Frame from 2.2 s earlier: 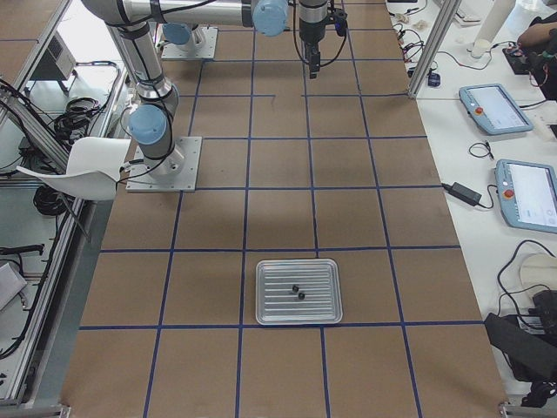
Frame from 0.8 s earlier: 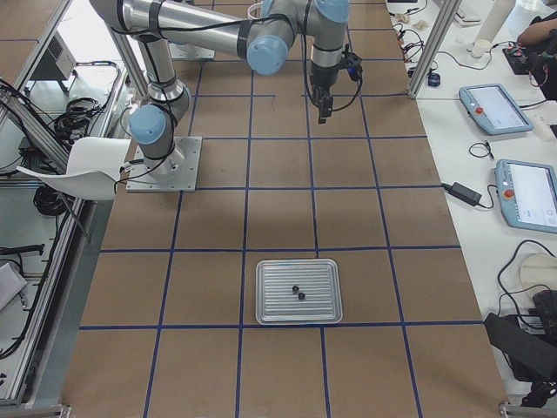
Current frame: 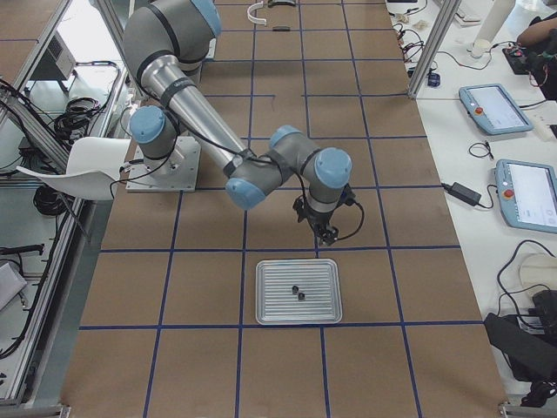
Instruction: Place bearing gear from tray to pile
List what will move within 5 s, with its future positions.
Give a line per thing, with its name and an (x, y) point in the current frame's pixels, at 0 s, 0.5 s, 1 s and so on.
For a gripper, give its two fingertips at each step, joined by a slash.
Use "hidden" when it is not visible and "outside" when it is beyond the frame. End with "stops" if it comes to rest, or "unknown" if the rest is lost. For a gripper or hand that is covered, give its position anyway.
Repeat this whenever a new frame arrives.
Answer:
small black bearing gear: (295, 288) (295, 288) (295, 288) (295, 288) (295, 288) hidden hidden hidden hidden hidden (306, 91)
robot's right gripper: (303, 219)/(322, 240) (293, 268)/(322, 273) (290, 283)/(317, 278) (284, 289)/(309, 285) (291, 289)/(300, 288) (296, 263)/(304, 264) (331, 200)/(338, 203) (343, 137)/(348, 141) (329, 99)/(333, 103) (311, 84)/(313, 88) (310, 87)/(315, 97)

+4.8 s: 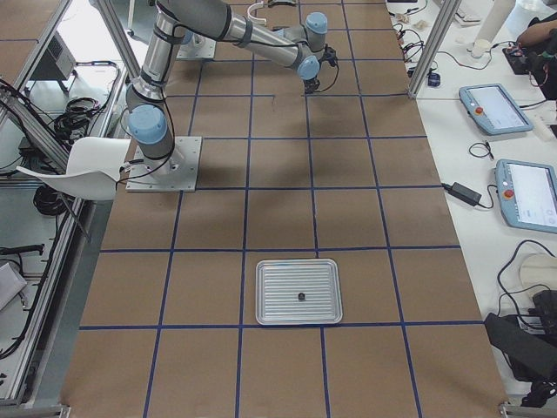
small black bearing gear: (301, 296) (301, 296) (301, 296) (301, 296) (301, 296) (301, 296) (301, 296) (301, 296) hidden hidden (328, 135)
robot's left gripper: outside outside outside outside (312, 30)/(316, 41) (309, 65)/(312, 77) (306, 80)/(308, 93) (304, 86)/(306, 96) (305, 90)/(305, 96) (307, 88)/(307, 91) (310, 55)/(311, 58)
robot's right gripper: (307, 86)/(310, 93) (323, 92)/(329, 107) (337, 131)/(347, 148) (320, 207)/(338, 226) (292, 270)/(311, 290) (290, 285)/(306, 303) (293, 288)/(306, 303) (298, 293)/(302, 299) (305, 269)/(310, 274) (322, 188)/(325, 193) (327, 136)/(330, 141)

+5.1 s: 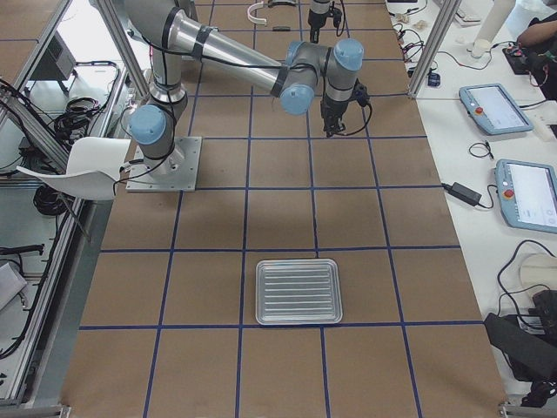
small black bearing gear: (328, 135) (315, 103) (307, 92) (302, 92) (300, 92) (300, 92) (300, 92) (300, 92) (300, 92) (300, 92) hidden
robot's left gripper: (310, 47)/(310, 50) (298, 18)/(298, 21) (284, 4)/(284, 6) (276, 12)/(276, 14) (281, 11)/(280, 15) (302, 11)/(302, 18) (310, 39)/(313, 49) (306, 72)/(309, 82) (301, 84)/(303, 94) (299, 90)/(300, 96) (301, 91)/(301, 95)
robot's right gripper: (326, 129)/(329, 134) (317, 94)/(318, 98) (301, 87)/(302, 91) (306, 80)/(308, 91) (313, 63)/(315, 79) (305, 61)/(308, 77) (306, 61)/(308, 78) (306, 61)/(309, 78) (306, 61)/(309, 77) (307, 59)/(310, 76) (308, 56)/(309, 73)

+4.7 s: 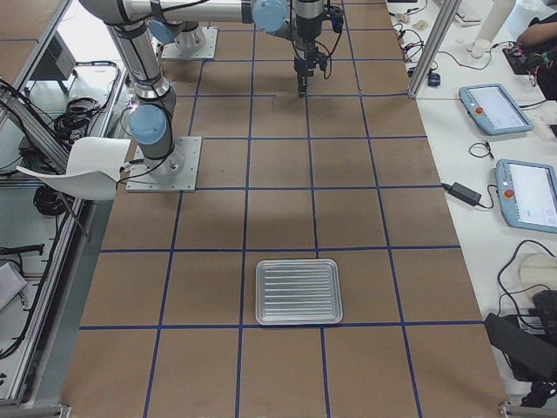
robot's left gripper: (300, 91)/(301, 97) (301, 90)/(302, 94) (306, 64)/(306, 67) (300, 26)/(300, 29) (284, 13)/(284, 15) (278, 10)/(277, 12) (278, 11)/(277, 13) (279, 13)/(279, 14) (280, 12)/(279, 14) (284, 7)/(283, 12) (299, 7)/(297, 14)

